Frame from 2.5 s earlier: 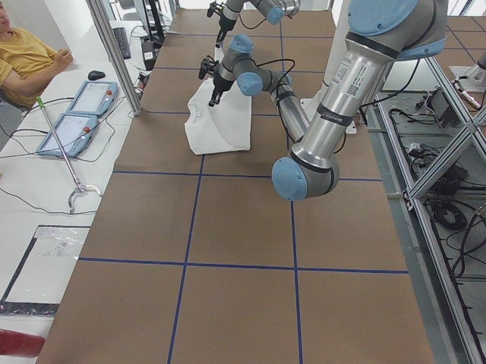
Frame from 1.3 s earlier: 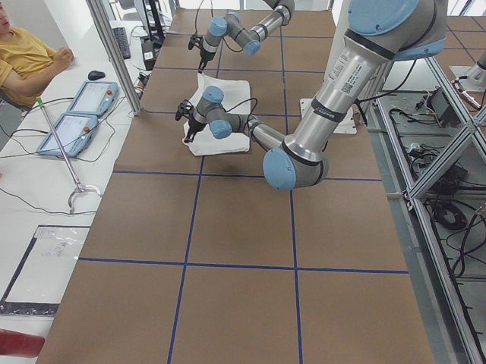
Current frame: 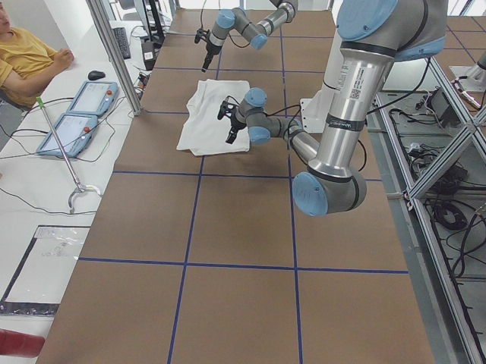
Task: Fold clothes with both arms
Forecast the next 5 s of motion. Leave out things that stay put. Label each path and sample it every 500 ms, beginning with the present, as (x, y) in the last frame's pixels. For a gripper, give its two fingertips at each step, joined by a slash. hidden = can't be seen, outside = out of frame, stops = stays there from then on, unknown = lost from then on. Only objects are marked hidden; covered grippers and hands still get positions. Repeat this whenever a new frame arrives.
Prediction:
white shirt: (216, 118) (216, 118) (216, 118) (216, 118) (216, 118) (216, 118) (213, 124) (211, 127) stops
robot's left gripper: (225, 141)/(230, 127) (236, 150)/(241, 136) (241, 151)/(244, 139) (244, 150)/(246, 143) (247, 150)/(247, 150) (245, 151)/(245, 151) (220, 160)/(220, 160) (165, 174)/(165, 174) (150, 166)/(151, 165) (175, 171)/(183, 161) (204, 173)/(212, 158)
robot's right gripper: (203, 72)/(207, 62) (204, 73)/(208, 63) (204, 73)/(208, 63) (205, 73)/(208, 63) (205, 74)/(209, 64) (206, 75)/(210, 65) (206, 76)/(210, 66) (209, 80)/(213, 70) stops

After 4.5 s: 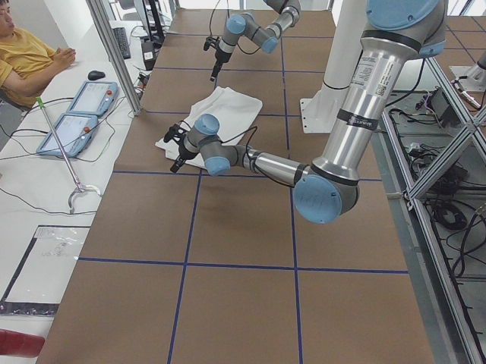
white shirt: (211, 127) (211, 127) (210, 129) (208, 132) (204, 137) (194, 144) (191, 147) stops
robot's left gripper: (176, 171)/(184, 161) (204, 173)/(212, 158) (211, 170)/(216, 160) (213, 166)/(213, 166) (189, 178)/(189, 177) (150, 172)/(151, 171) (145, 167)/(153, 159) (151, 168)/(162, 156) (152, 168)/(164, 156) stops
robot's right gripper: (212, 81)/(216, 72) (212, 81)/(216, 72) (213, 81)/(216, 72) (213, 81)/(216, 72) (213, 82)/(217, 73) (217, 86)/(221, 77) (226, 100)/(232, 92) (230, 117)/(239, 110) (235, 122)/(243, 115) (238, 123)/(245, 117) (239, 123)/(243, 119)

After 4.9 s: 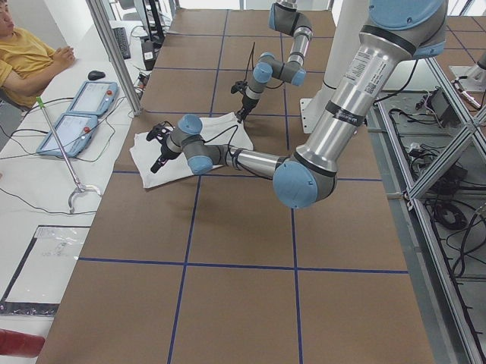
white shirt: (191, 148) (191, 148) (191, 147) (193, 143) (206, 135) (218, 127) (226, 123) stops
robot's right gripper: (239, 123)/(243, 119) (237, 122)/(241, 119) (237, 119)/(237, 119) (232, 107)/(232, 107) (241, 88)/(241, 88) (261, 92)/(261, 92) (271, 97)/(271, 97) (267, 97)/(269, 92) (253, 97)/(253, 86) (242, 104)/(242, 93) (242, 106)/(242, 94)

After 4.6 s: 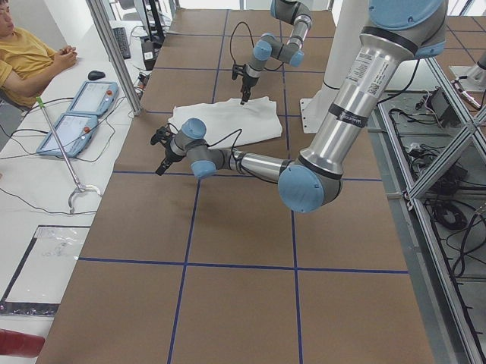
robot's left gripper: (158, 173)/(169, 160) (159, 174)/(170, 160) (159, 173)/(170, 160) (173, 164)/(183, 148) (222, 142)/(226, 124) (258, 137)/(256, 119) (272, 137)/(269, 121) (274, 138)/(271, 124) (276, 138)/(273, 124) (274, 132)/(274, 131) (274, 129)/(274, 129)
robot's right gripper: (242, 105)/(242, 93) (242, 105)/(242, 94) (239, 95)/(238, 83) (235, 83)/(234, 73) (237, 77)/(238, 71) (238, 73)/(240, 69) (238, 73)/(240, 69) (238, 73)/(240, 69) (238, 74)/(240, 69) (238, 74)/(240, 69) (241, 80)/(245, 76)

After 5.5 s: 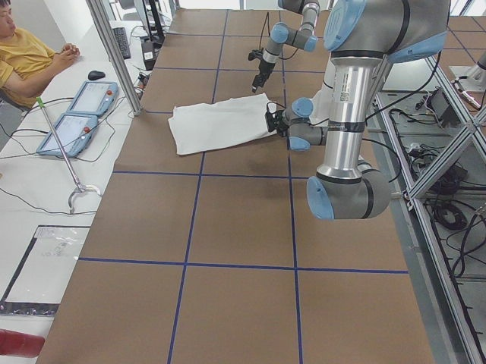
white shirt: (223, 124) (223, 124) (223, 124) (223, 124) (223, 124) (225, 123) (232, 121) (240, 118) (246, 116) (246, 119) (244, 121)
robot's left gripper: (274, 129)/(274, 128) (274, 128)/(274, 128) (274, 128)/(274, 128) (274, 128)/(274, 128) (274, 127)/(274, 127) (274, 127)/(274, 127) (274, 124)/(274, 124) (281, 103)/(281, 103) (290, 89)/(290, 89) (269, 99)/(269, 99) (240, 116)/(240, 116)
robot's right gripper: (254, 94)/(261, 89) (265, 100)/(272, 95) (267, 104)/(274, 99) (267, 106)/(274, 101) (267, 107)/(274, 102) (268, 105)/(270, 104) (267, 101)/(267, 101) (276, 81)/(277, 81) (285, 67)/(285, 67) (262, 75)/(262, 74) (233, 87)/(234, 87)

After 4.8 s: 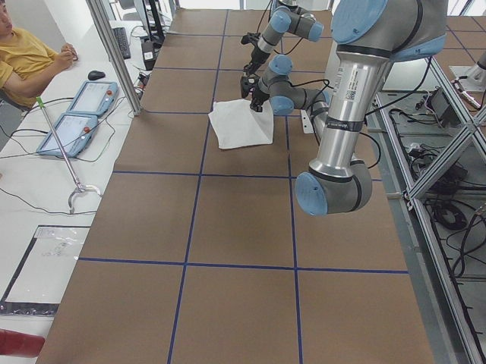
white shirt: (246, 121) (241, 123) (236, 124) (231, 126) stops
robot's left gripper: (251, 108)/(251, 108) (230, 126)/(230, 125) (220, 130)/(220, 130) (218, 133)/(219, 125) (216, 139)/(217, 124) (200, 139)/(208, 125) (192, 142)/(201, 128) (191, 142)/(201, 128) (192, 142)/(202, 128) stops
robot's right gripper: (244, 81)/(245, 80) (222, 96)/(222, 96) (214, 99)/(214, 99) (210, 101)/(213, 98) (208, 100)/(215, 91) (212, 105)/(218, 96) (223, 111)/(226, 100) (232, 116)/(233, 104) (216, 113)/(219, 100) (200, 102)/(204, 89) (197, 97)/(201, 85)

